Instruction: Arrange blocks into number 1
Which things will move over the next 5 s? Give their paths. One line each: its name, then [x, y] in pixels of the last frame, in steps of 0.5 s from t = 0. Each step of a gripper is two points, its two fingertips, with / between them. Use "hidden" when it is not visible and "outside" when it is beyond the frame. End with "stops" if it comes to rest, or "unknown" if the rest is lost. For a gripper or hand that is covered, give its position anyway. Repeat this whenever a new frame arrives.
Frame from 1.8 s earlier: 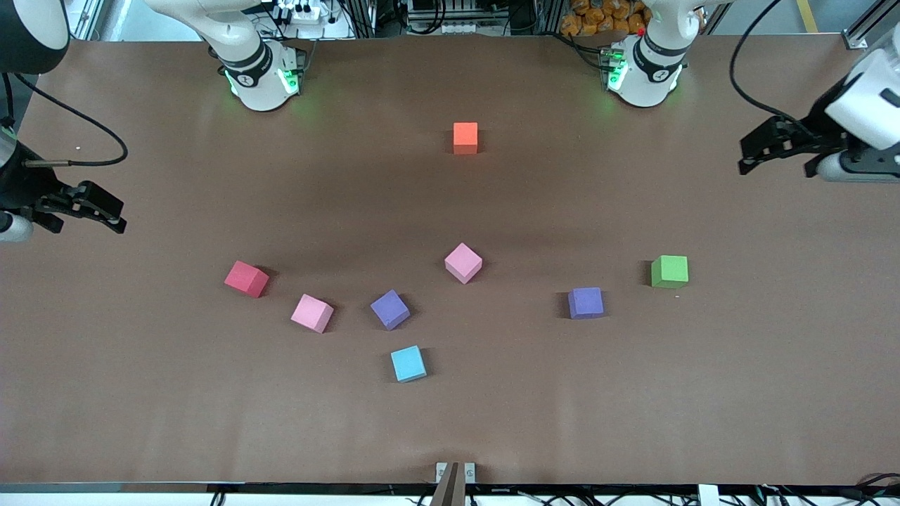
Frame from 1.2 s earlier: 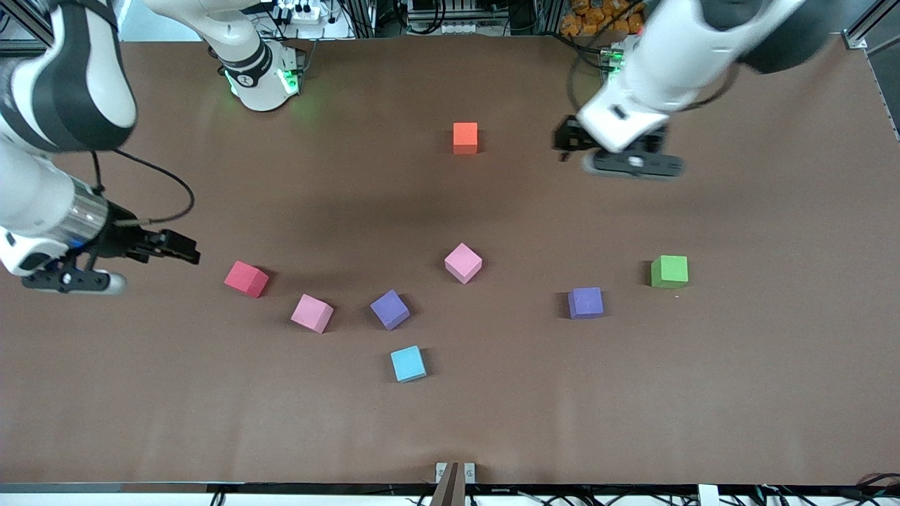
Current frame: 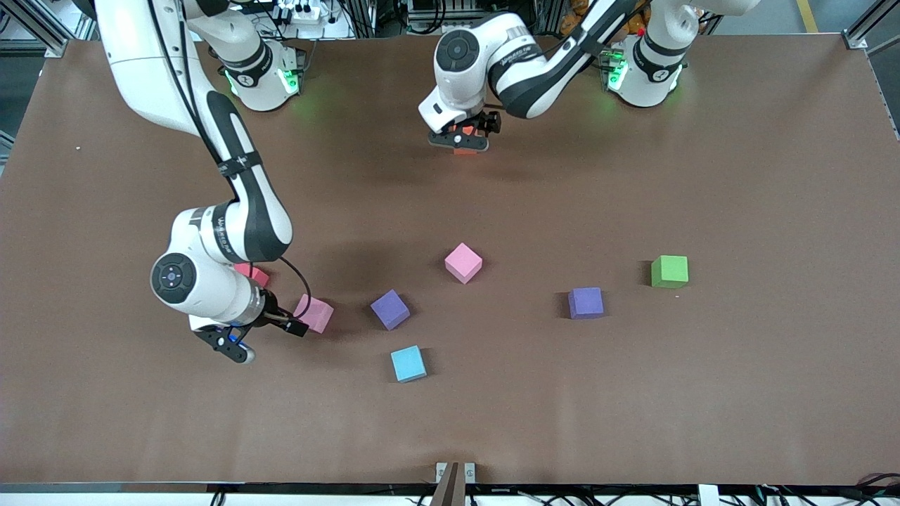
pink block: [312, 313] [312, 313] [312, 313] [311, 314] [302, 313] [291, 297] [292, 266] [345, 234] [412, 196] [432, 180] [449, 165]
robot's left gripper: [449, 127]/[485, 131] [445, 133]/[479, 138] [452, 136]/[485, 136] [452, 136]/[473, 134] [449, 133]/[470, 132] [444, 134]/[469, 133] [431, 152]/[466, 150] [456, 219]/[492, 207] [472, 267]/[501, 245] [462, 278]/[489, 255] [461, 275]/[487, 251]
robot's right gripper: [272, 309]/[303, 328] [289, 312]/[321, 329] [291, 315]/[322, 330] [301, 314]/[323, 323] [292, 318]/[313, 326] [272, 300]/[295, 306] [280, 268]/[302, 274] [330, 237]/[355, 235] [402, 199]/[425, 196] [434, 177]/[456, 176] [446, 161]/[468, 160]

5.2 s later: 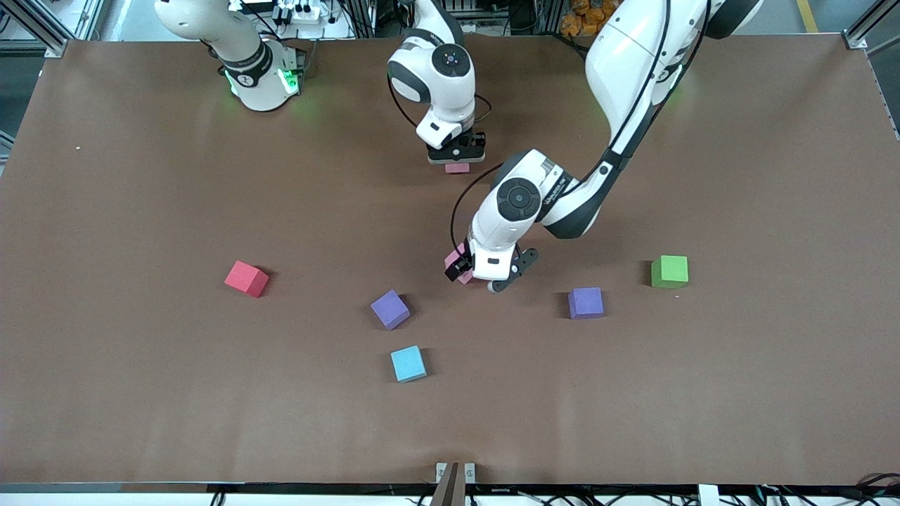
pink block: [463, 263] [463, 263] [463, 264] [463, 264] hidden hidden hidden [456, 190] [458, 188] stops
robot's left gripper: [456, 273]/[482, 250] [455, 278]/[480, 253] [450, 276]/[475, 251] [450, 276]/[475, 252] [449, 264]/[466, 252] [444, 224]/[466, 218] [446, 202]/[466, 200] [444, 192]/[464, 192] [446, 185]/[466, 185] stops
robot's right gripper: [446, 161]/[468, 159] [442, 157]/[476, 156] [396, 170]/[432, 173] [346, 199]/[380, 210] [297, 234]/[327, 252] [233, 259]/[267, 269] [217, 267]/[253, 272] [223, 272]/[256, 280] [225, 274]/[254, 283] [240, 280]/[261, 286] [247, 274]/[269, 280]

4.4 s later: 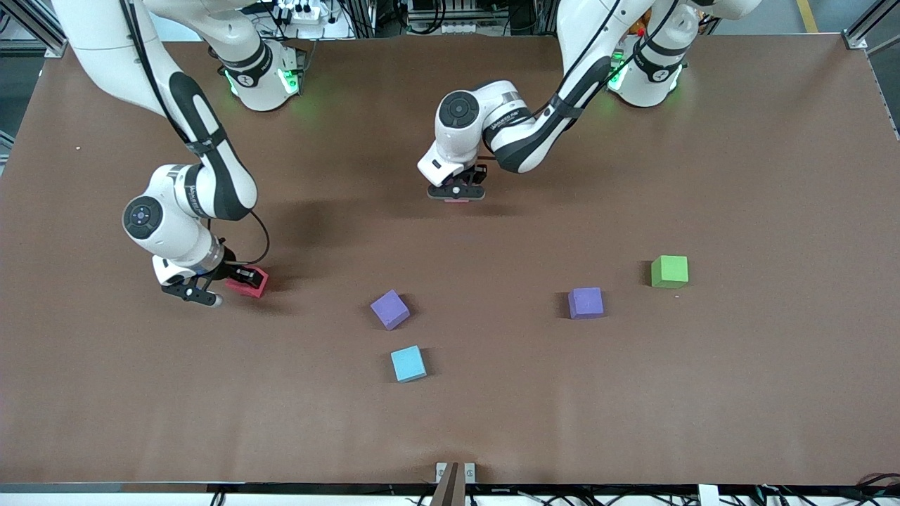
red block: [247, 280] [258, 278] [288, 266] [319, 255] [371, 242] [421, 229] [457, 214] [462, 205] stops
robot's left gripper: [446, 183]/[466, 183] [445, 180]/[466, 180] [436, 180]/[470, 180] [441, 204]/[479, 201] [509, 265]/[548, 253] [567, 299]/[608, 290] [581, 306]/[621, 303] [573, 303]/[612, 300] [571, 301]/[609, 299] [567, 299]/[601, 297] [545, 291]/[569, 290]
robot's right gripper: [236, 279]/[257, 285] [245, 276]/[267, 282] [272, 265]/[295, 270] [307, 253]/[331, 256] [357, 240]/[381, 238] [424, 230]/[448, 228] [446, 214]/[469, 212] [452, 205]/[475, 203] [447, 206]/[471, 204] [434, 207]/[470, 208] [364, 238]/[401, 246]

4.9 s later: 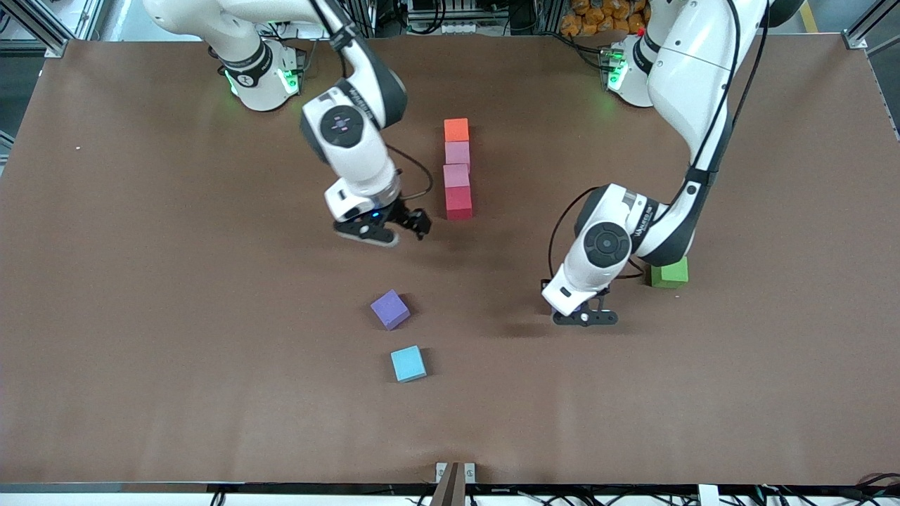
robot's left gripper: [557, 295]/[581, 295] [498, 269]/[521, 266] [465, 244]/[486, 242] [453, 231]/[474, 229] [446, 224]/[467, 223] [444, 219]/[464, 219] [445, 219]/[466, 219] [445, 218]/[465, 218] [442, 216]/[475, 217] [445, 233]/[483, 233] [518, 275]/[562, 267]
robot's right gripper: [385, 228]/[421, 236] [292, 240]/[332, 247] [186, 241]/[231, 247] [111, 247]/[160, 250] [91, 246]/[142, 248] [72, 247]/[127, 245] [72, 247]/[127, 245] [72, 247]/[127, 245] [72, 247]/[128, 245] [73, 246]/[128, 244] [76, 237]/[131, 235]

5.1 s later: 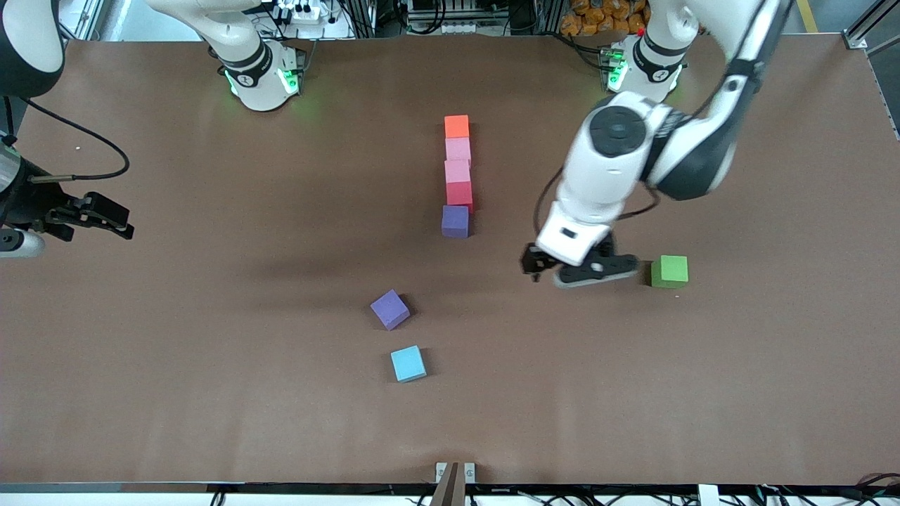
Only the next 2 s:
robot's left gripper: [533, 278]/[578, 269] [669, 262]/[722, 253] [746, 230]/[806, 221] [768, 199]/[827, 196] [771, 186]/[831, 183]

